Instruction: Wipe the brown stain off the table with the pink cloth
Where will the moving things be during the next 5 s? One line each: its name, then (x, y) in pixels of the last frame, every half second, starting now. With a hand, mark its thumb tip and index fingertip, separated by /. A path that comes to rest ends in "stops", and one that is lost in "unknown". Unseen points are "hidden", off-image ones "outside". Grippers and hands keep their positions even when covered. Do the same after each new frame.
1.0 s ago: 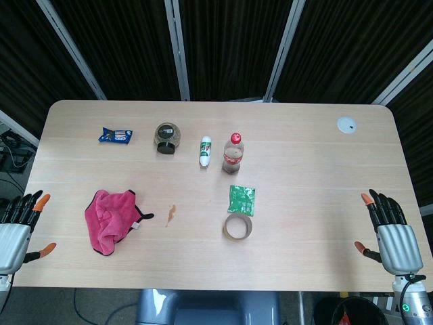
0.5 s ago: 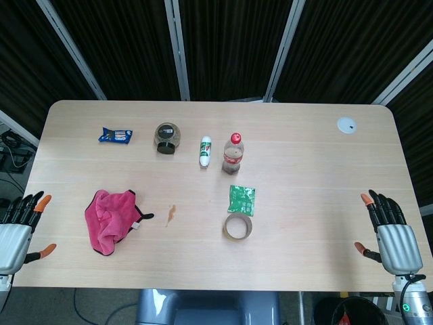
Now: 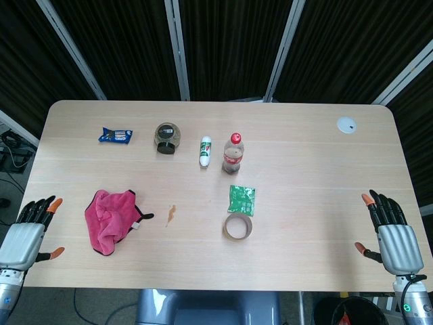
pink cloth: (113, 219) (113, 219) (113, 219) (112, 217) (113, 216) (114, 214) (126, 210) (151, 209) (175, 223) (163, 207) (136, 192)
left robot hand: (64, 248)/(62, 200) (94, 245)/(96, 198) (114, 238)/(114, 195) (106, 230)/(106, 183) (104, 225)/(103, 193) (105, 222)/(105, 197) (115, 218)/(117, 198) (143, 219)/(146, 198) (168, 231)/(174, 212) (155, 214)/(158, 194) (127, 200)/(128, 180)

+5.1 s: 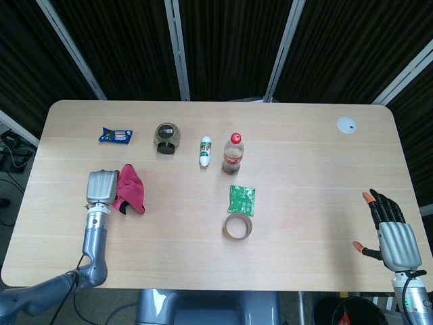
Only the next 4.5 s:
pink cloth: (127, 190) (151, 201) (181, 216) (181, 215) (149, 193) (120, 183) (115, 189) (115, 194) stops
left robot hand: (118, 197)/(118, 177) (148, 210)/(151, 191) (178, 226)/(183, 206) (178, 224)/(181, 204) (140, 201)/(141, 181) (109, 190)/(110, 170) (104, 199)/(106, 163) (103, 208)/(105, 162) (97, 216)/(101, 169) (77, 227)/(76, 179)

